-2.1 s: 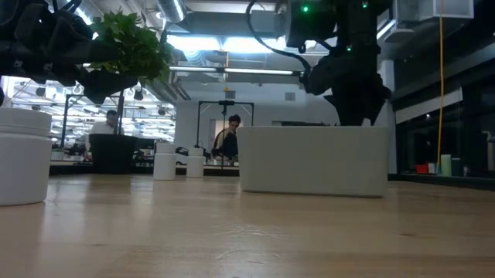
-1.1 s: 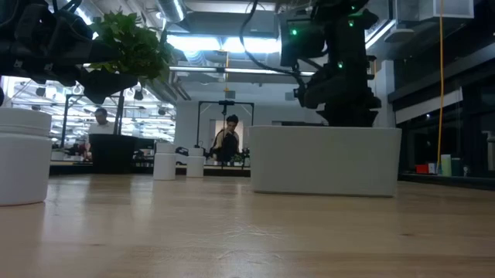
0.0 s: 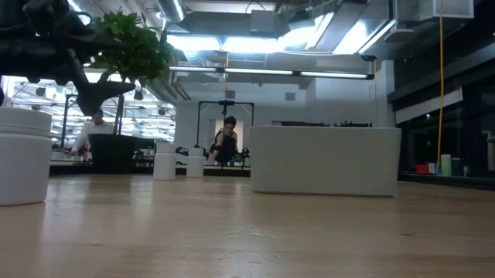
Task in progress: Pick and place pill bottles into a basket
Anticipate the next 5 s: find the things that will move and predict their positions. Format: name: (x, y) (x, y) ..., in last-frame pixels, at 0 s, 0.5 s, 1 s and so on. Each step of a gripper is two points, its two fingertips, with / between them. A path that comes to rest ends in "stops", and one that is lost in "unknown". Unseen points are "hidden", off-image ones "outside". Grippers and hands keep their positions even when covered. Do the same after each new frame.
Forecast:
robot's left gripper: (135, 87)/(123, 48) (130, 51)/outside (123, 3)/outside (133, 11)/outside outside (163, 25)/outside (70, 63)/(57, 5) (10, 49)/outside (80, 78)/(64, 39) (43, 116)/(28, 87) (30, 158)/(10, 148)

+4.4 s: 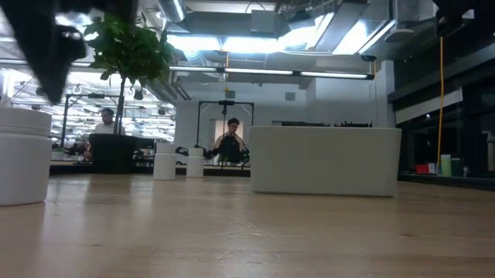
white pill bottle: (17, 157) (17, 157) (18, 157) (119, 107) (224, 74) (255, 70) (260, 69) (261, 66) stops
robot's left gripper: (51, 104)/(34, 70) (32, 149)/(13, 134) (25, 172)/(13, 169) (114, 133)/(115, 122) (242, 75)/(248, 64) (263, 79)/(270, 69) (265, 76)/(271, 67) (266, 73)/(272, 62) stops
robot's right gripper: outside outside outside outside outside/(429, 2) outside/(433, 9) outside/(410, 21) (435, 12)/(403, 38) (409, 49)/(388, 68) (401, 64)/(385, 83) (399, 79)/(385, 96)

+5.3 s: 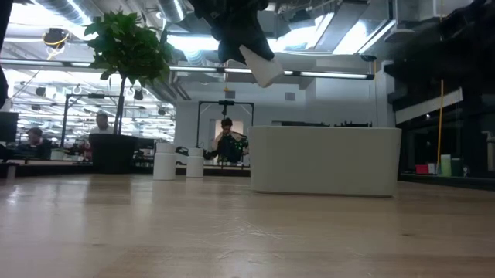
white rectangular basket: (325, 161) (325, 161) (325, 161) (325, 161) (325, 161) (325, 161) (317, 161) (303, 161) (282, 160) stops
white pill bottle: (261, 64) (261, 64) (264, 62) (267, 63) (275, 82) (271, 104) hidden hidden hidden hidden hidden
robot's left gripper: (267, 70)/(271, 60) (267, 70)/(271, 60) (271, 68)/(274, 57) (273, 67)/(276, 55) (283, 88)/(286, 76) (280, 111)/(282, 101) (262, 128)/(261, 121) (250, 142)/(248, 136) (244, 157)/(241, 152) (244, 158)/(240, 152) (244, 141)/(240, 133)
robot's right gripper: (407, 53)/(386, 69) (407, 67)/(388, 87) (408, 65)/(388, 84) (407, 39)/(389, 61) stops

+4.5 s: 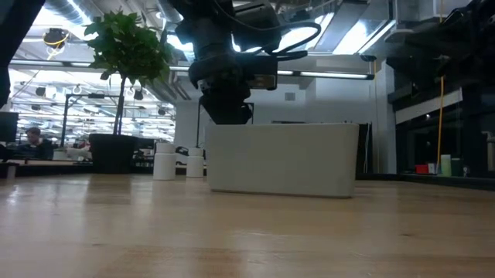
robot's left gripper: (244, 158)/(240, 152) (244, 141)/(240, 133) (256, 80)/(255, 70) (206, 78)/(205, 75) (182, 103)/(182, 101) (171, 105)/(173, 100) (171, 125)/(173, 121) (170, 126)/(174, 124) (168, 131)/(172, 129) (164, 135)/(167, 129) (166, 140)/(168, 134)

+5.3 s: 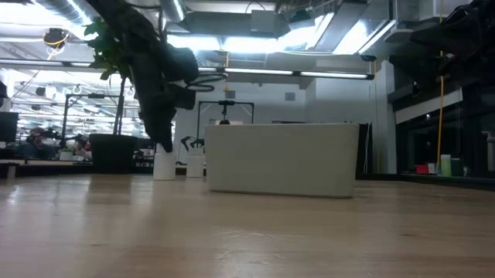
white pill bottle: (165, 161) (164, 161) (172, 146) (221, 70) (265, 63) (279, 87) hidden hidden hidden hidden hidden
robot's left gripper: (168, 158)/(170, 153) (169, 163)/(171, 161) (171, 156)/(172, 152) (225, 70)/(223, 60) (275, 64)/(272, 56) (284, 92)/(281, 82) (284, 131)/(283, 126) (287, 152)/(285, 146) (285, 151)/(285, 143) (289, 117)/(288, 107) (260, 71)/(257, 64)

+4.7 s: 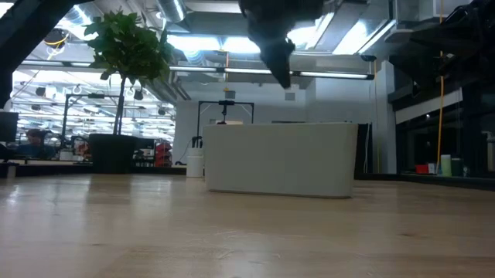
white pill bottle: (196, 163) (196, 163) (196, 163) (196, 163) (196, 163) (196, 163) (196, 163) (196, 163) (196, 162) (199, 154) (240, 80)
robot's left gripper: (287, 88)/(284, 79) (241, 78)/(239, 73) (211, 101)/(220, 92) (204, 117)/(214, 112) (205, 124)/(216, 120) (171, 124)/(179, 119) (194, 128)/(204, 124) (193, 153)/(202, 151) (194, 160)/(201, 159) (199, 152)/(204, 150) (239, 80)/(241, 72)

